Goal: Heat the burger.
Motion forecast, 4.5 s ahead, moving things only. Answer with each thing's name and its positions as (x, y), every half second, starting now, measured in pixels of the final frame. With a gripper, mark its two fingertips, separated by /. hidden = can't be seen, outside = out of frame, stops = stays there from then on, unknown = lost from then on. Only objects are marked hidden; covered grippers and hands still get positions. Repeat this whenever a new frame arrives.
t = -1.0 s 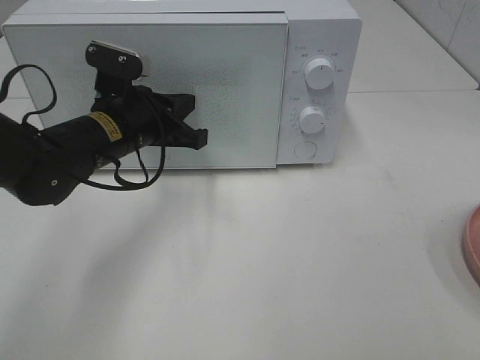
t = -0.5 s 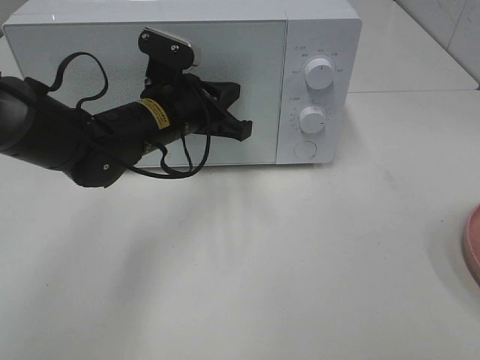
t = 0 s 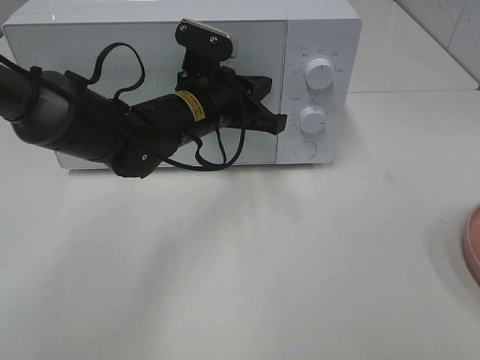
black robot gripper: (285, 122)/(271, 83) (286, 125)/(278, 88) (241, 164)/(185, 119) (87, 189)/(35, 136) outside outside outside outside outside outside

